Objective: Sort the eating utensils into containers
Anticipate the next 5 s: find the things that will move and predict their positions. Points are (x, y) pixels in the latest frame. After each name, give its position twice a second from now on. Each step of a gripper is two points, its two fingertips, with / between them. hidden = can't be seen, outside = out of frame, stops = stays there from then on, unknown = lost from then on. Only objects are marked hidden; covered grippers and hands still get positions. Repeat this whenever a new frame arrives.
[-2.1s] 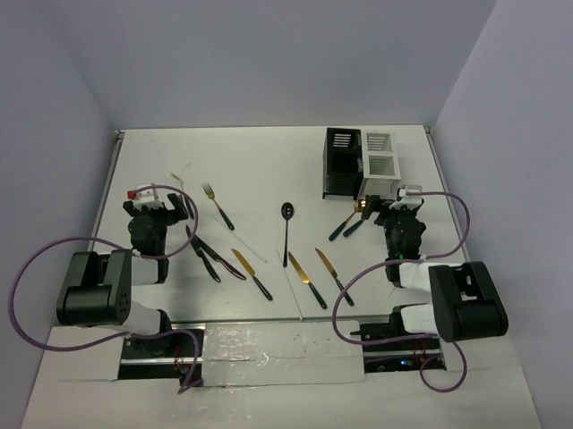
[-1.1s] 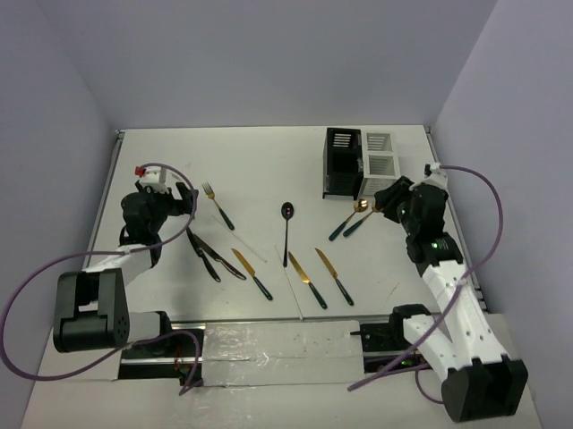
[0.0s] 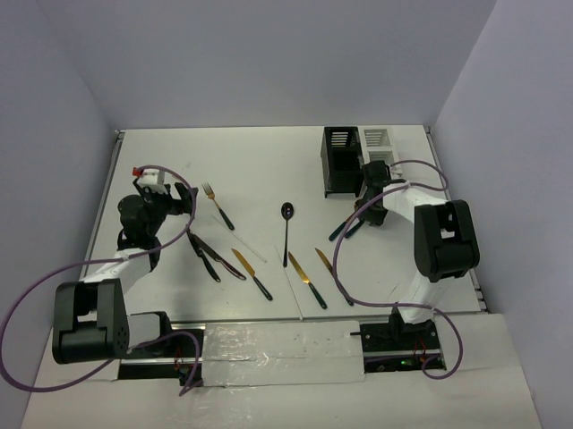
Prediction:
gold spoon with green handle: (365, 219) (368, 227) (386, 191) (413, 125) hidden hidden hidden (375, 128) (374, 127) (375, 127) (380, 119)
robot's right gripper: (362, 220)/(370, 224) (367, 228)/(367, 228) (382, 217)/(382, 217) (402, 116)/(402, 116) (380, 122)/(380, 122) (377, 129)/(377, 129) (377, 131)/(377, 131) (375, 102)/(398, 110) (371, 126)/(387, 131) (371, 138)/(377, 140) (374, 137)/(376, 137)

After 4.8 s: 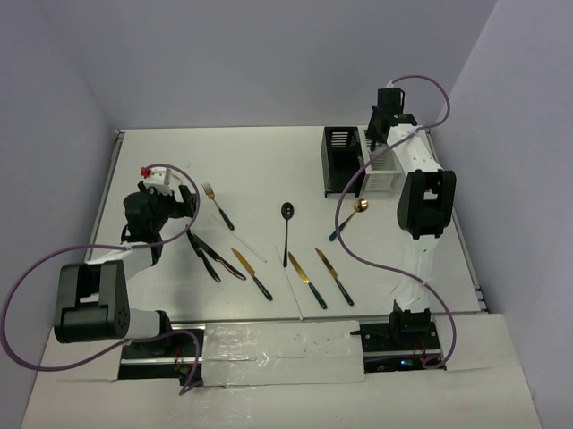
gold spoon with green handle: (377, 126) (384, 112) (380, 108) (376, 113) (376, 129) (379, 136) stops
robot's left gripper: (171, 191)/(197, 194) (171, 191)/(197, 194) (171, 191)/(197, 194) (171, 191)/(197, 194) (171, 192)/(197, 194) (171, 191)/(197, 194) (171, 189)/(196, 192) (168, 188)/(194, 192) (157, 205)/(185, 210) stops
robot's right gripper: (372, 137)/(374, 138) (380, 123)/(382, 123) (377, 106)/(379, 106) (372, 119)/(375, 119) (369, 122)/(381, 122) (385, 123)/(397, 124) (393, 111)/(406, 113) (384, 118)/(399, 125) (356, 207)/(372, 214) (338, 217)/(354, 223) (337, 219)/(351, 223)

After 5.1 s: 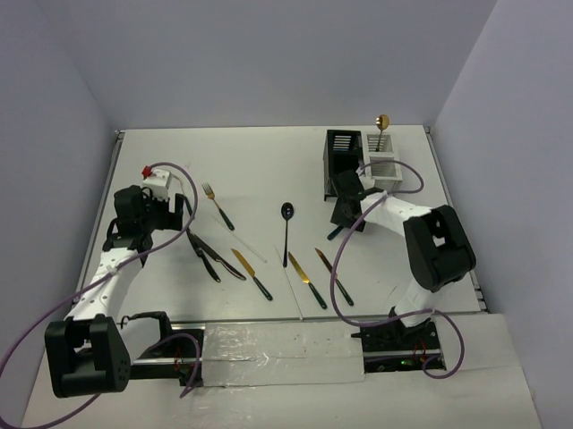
gold spoon with green handle: (349, 220) (349, 222) (349, 224) (348, 237) (347, 246) (355, 252) (355, 208) (376, 135) (383, 104) (374, 117) (375, 135)
robot's left gripper: (154, 206)/(182, 211) (153, 205)/(182, 211) (153, 205)/(181, 211) (150, 203)/(179, 209) (149, 203)/(178, 208) (147, 202)/(177, 207) (145, 201)/(175, 206) (140, 185)/(171, 190) stops
robot's right gripper: (339, 223)/(352, 227) (342, 225)/(356, 231) (341, 229)/(350, 233) (344, 242)/(347, 243) (339, 252)/(349, 255) (354, 259)/(354, 259) (349, 229)/(351, 229) (382, 118)/(383, 118) (382, 116)/(384, 116) (371, 130)/(372, 130) (367, 136)/(383, 136)

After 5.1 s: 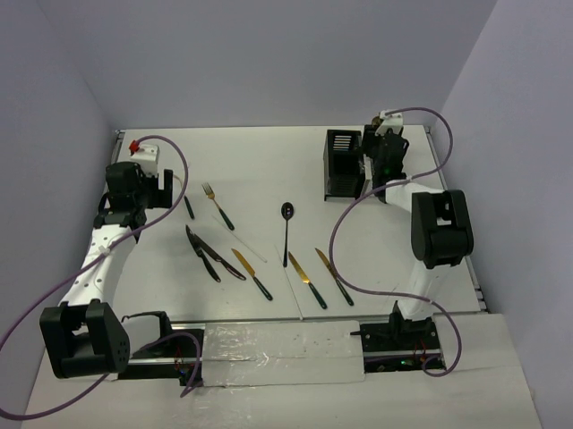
black spoon: (286, 232) (286, 232) (286, 232) (286, 232) (287, 232) (281, 221) (298, 130) (383, 103) (384, 116) hidden hidden
robot's left gripper: (137, 188)/(168, 191) (136, 201)/(167, 206) (138, 230)/(167, 234) (134, 232)/(164, 235) (131, 231)/(162, 234) (129, 230)/(160, 232) stops
robot's right gripper: (367, 134)/(385, 135) (344, 106)/(366, 107) (275, 203)/(296, 199) (279, 234)/(297, 230) (286, 233)/(289, 232) (280, 220)/(280, 220) (300, 118)/(300, 118) (384, 102)/(384, 102) (386, 116)/(386, 116) (375, 128)/(383, 129) (384, 95)/(408, 100)

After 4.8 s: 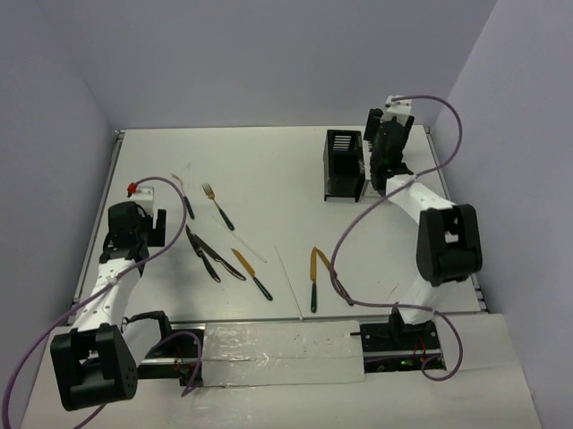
gold knife with green handle: (335, 276) (335, 276) (335, 276) (335, 275) (330, 238) (330, 146) (343, 115) (340, 132) (338, 142) stops
robot's right gripper: (378, 120)/(398, 124) (326, 158)/(350, 155) (323, 285)/(347, 282) (336, 287)/(341, 287) (327, 267)/(327, 267) (349, 115)/(349, 115) (344, 125)/(345, 125) (334, 135)/(344, 134) (349, 117)/(367, 117) (293, 249)/(312, 244) (308, 289)/(317, 286)

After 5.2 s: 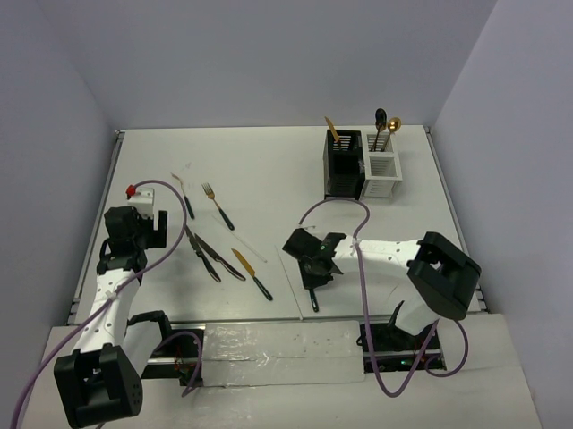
gold knife with green handle: (309, 280) (300, 203) (347, 107) (344, 120) (340, 129) (338, 139) stops
gold fork with green handle: (184, 196) (184, 196) (184, 196) (184, 196) (184, 196) (184, 196) (183, 196) (180, 190) (164, 153) (173, 168) (176, 175)
robot's left gripper: (128, 228)/(159, 230) (131, 228)/(161, 231) (134, 202)/(163, 205) (146, 201)/(170, 203) (168, 191)/(190, 194) (177, 199)/(197, 202) (183, 203)/(187, 203) (180, 200)/(182, 200) (162, 155)/(165, 156) (173, 180)/(175, 182) (176, 188)/(178, 190)
robot's right gripper: (311, 286)/(311, 286) (303, 212)/(303, 212) (350, 111)/(350, 111) (348, 128)/(348, 128) (340, 135)/(346, 134) (337, 133)/(358, 131) (338, 124)/(361, 122) (332, 114)/(357, 111) (278, 153)/(298, 140) (195, 166)/(210, 152) (169, 172)/(179, 166)

